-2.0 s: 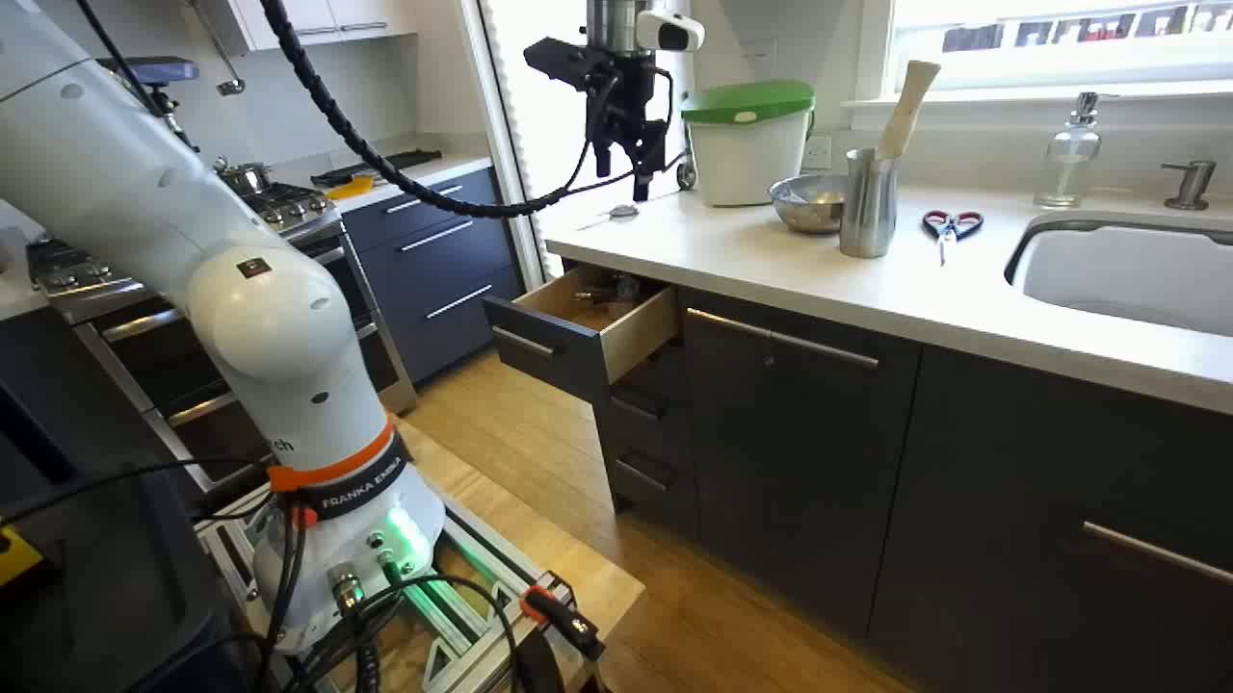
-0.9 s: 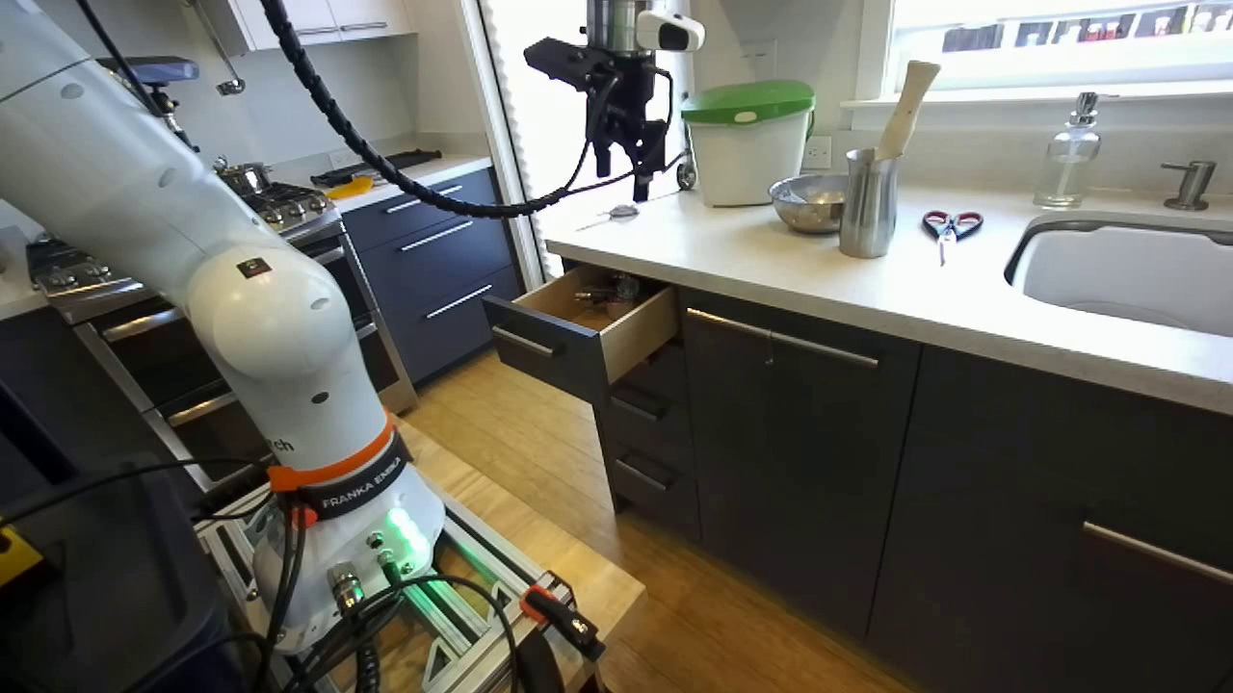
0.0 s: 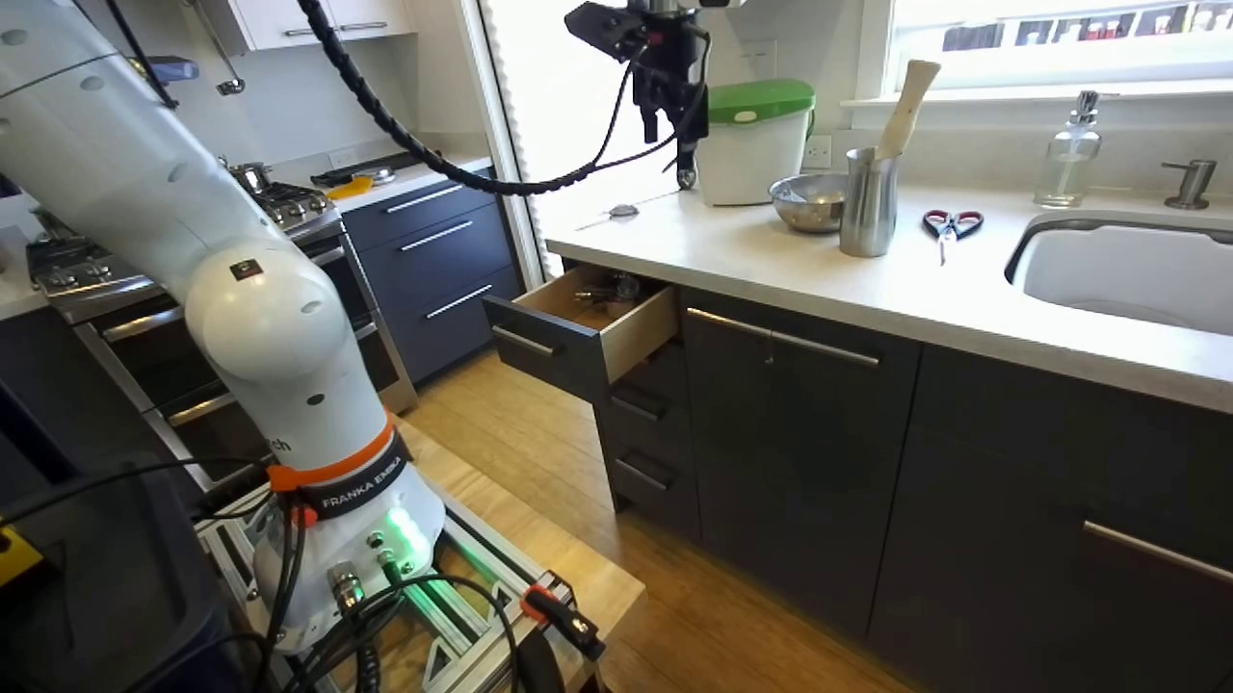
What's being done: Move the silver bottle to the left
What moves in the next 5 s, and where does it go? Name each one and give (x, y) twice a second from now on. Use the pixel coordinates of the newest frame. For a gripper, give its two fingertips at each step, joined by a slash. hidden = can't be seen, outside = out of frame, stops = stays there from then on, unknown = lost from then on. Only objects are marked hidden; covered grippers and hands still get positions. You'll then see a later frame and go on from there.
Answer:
silver metal bottle: (869, 204) (869, 204) (869, 204) (869, 204) (869, 204) (869, 204) (869, 204) (869, 204) (869, 204) (892, 204) (878, 171)
light wooden utensil: (892, 146) (892, 146) (892, 146) (892, 146) (892, 146) (892, 146) (892, 146) (892, 146) (892, 146) (915, 144) (897, 108)
gripper: (688, 168)/(656, 146) (757, 132)/(739, 105) (798, 128)/(796, 99) (814, 151)/(818, 122) (817, 150)/(821, 121) (834, 178)/(845, 148) (846, 183)/(860, 149) (853, 186)/(865, 160) (868, 181)/(872, 175) (892, 182)/(893, 180) (880, 146)/(881, 144)

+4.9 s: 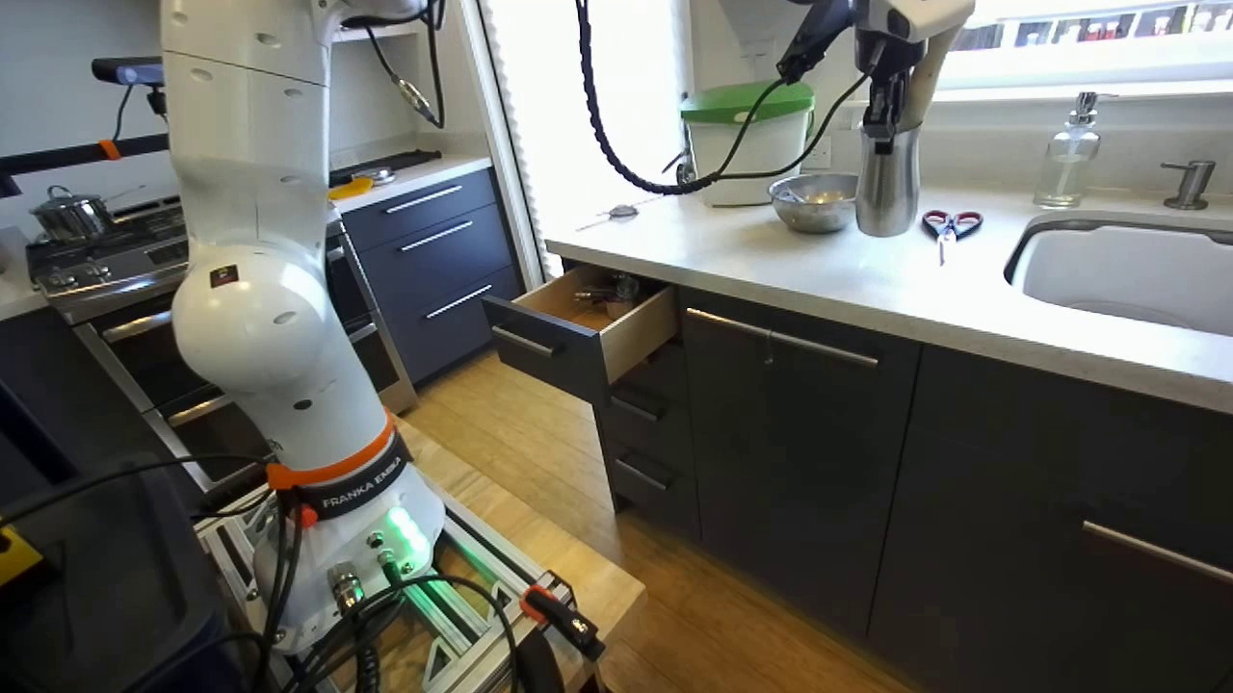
silver metal bottle: (888, 179) (814, 120) (721, 93) (661, 99) (650, 106) (623, 130) (610, 154) (608, 177) (607, 188) stops
light wooden utensil: (909, 116) (821, 58) (701, 43) (630, 55) (620, 65) (595, 91) (585, 118) (586, 141) (586, 153) stops
gripper: (886, 154)/(887, 152) (814, 92)/(814, 90) (716, 53)/(715, 53) (653, 64)/(651, 64) (655, 66)/(653, 66) (625, 97)/(623, 96) (612, 125)/(611, 125) (614, 150)/(612, 149) (613, 163)/(611, 163) stops

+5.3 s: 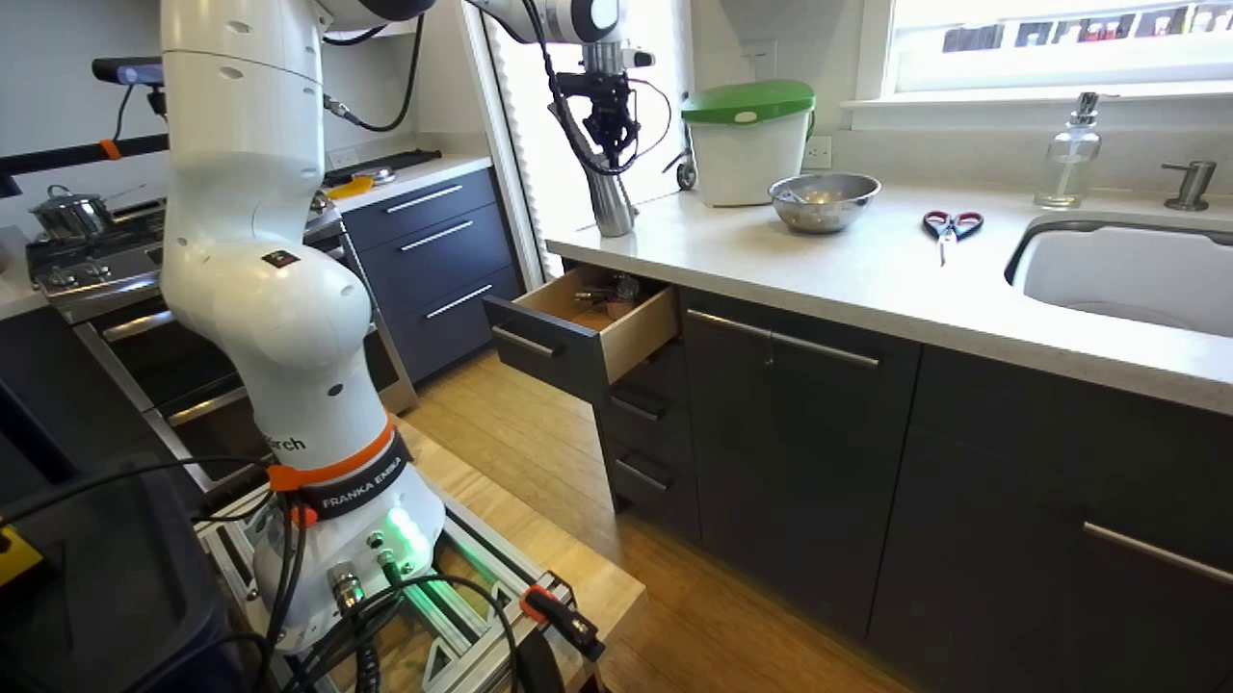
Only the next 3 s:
gripper: (618, 168)/(614, 168) (631, 160)/(608, 156) (642, 156)/(607, 150) (652, 152)/(617, 145) (668, 120)/(633, 109) (652, 92)/(615, 82) unknown

